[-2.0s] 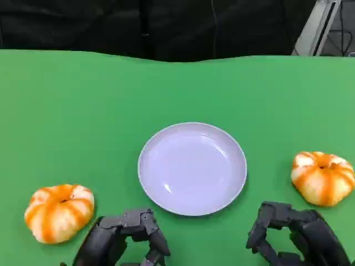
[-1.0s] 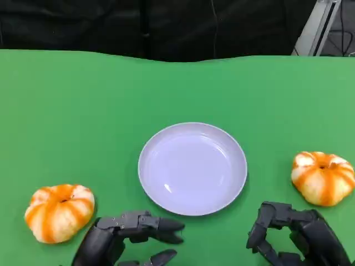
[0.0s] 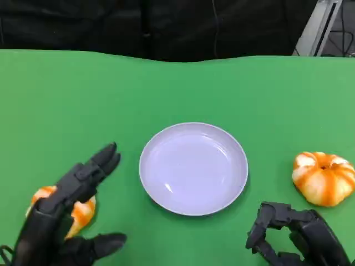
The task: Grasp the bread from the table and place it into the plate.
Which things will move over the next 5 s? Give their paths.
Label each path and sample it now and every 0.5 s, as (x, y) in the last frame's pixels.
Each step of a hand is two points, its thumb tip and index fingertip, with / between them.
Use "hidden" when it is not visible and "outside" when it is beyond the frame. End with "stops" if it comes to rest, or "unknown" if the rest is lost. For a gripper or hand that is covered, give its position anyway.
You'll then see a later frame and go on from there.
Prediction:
orange striped bread: (59, 213) (59, 213) (59, 213) (59, 213) (59, 213) (59, 213) (59, 213) (57, 213) (56, 212) (55, 211) (48, 212)
left robot hand: (125, 238)/(115, 145) (117, 232)/(106, 143) (103, 223)/(89, 141) (95, 223)/(85, 147) (90, 223)/(83, 154) (86, 229)/(82, 168) (84, 237)/(82, 182) (81, 237)/(79, 188) (75, 237)/(77, 190) (69, 237)/(76, 190) (62, 236)/(68, 203)
right robot hand: (257, 242)/(248, 247) (257, 242)/(248, 247) (257, 242)/(249, 247) (258, 243)/(249, 248) (258, 244)/(249, 248) (260, 245)/(250, 250) (263, 248)/(253, 253) stops

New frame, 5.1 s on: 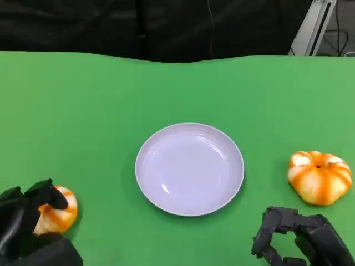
orange striped bread: (46, 212) (42, 209) (55, 189) (93, 170) (128, 158) (155, 152) (174, 157) (192, 163) (201, 169) (205, 175) (206, 181)
left robot hand: (60, 236)/(65, 207) (59, 236)/(60, 207) (72, 218)/(74, 191) (107, 203)/(112, 176) (139, 192)/(146, 165) (163, 183)/(171, 158) (180, 185)/(190, 160) (194, 189)/(209, 167) (202, 191)/(221, 160) (209, 181)/(225, 137) (200, 156)/(211, 104)
right robot hand: (263, 248)/(254, 253) (263, 248)/(254, 253) (263, 248)/(253, 253) (262, 248)/(252, 254) (260, 249)/(250, 254) (258, 249)/(248, 254) (257, 249)/(246, 254) (256, 249)/(245, 254) (254, 249)/(244, 255) stops

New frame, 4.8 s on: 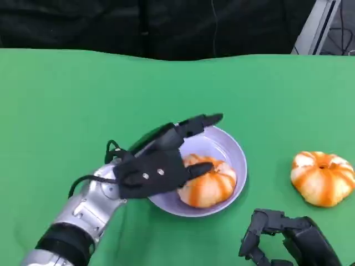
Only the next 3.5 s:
left robot hand: (212, 165)/(222, 116) (183, 141)/(194, 86) (139, 193)/(153, 112) (114, 243)/(132, 150) (131, 254)/(147, 189) (141, 238)/(139, 191) (147, 252)/(151, 227) (152, 265)/(163, 262)
right robot hand: (252, 249)/(241, 255) (252, 250)/(241, 255) (253, 250)/(242, 255) (255, 250)/(245, 255) (258, 249)/(248, 254) stops

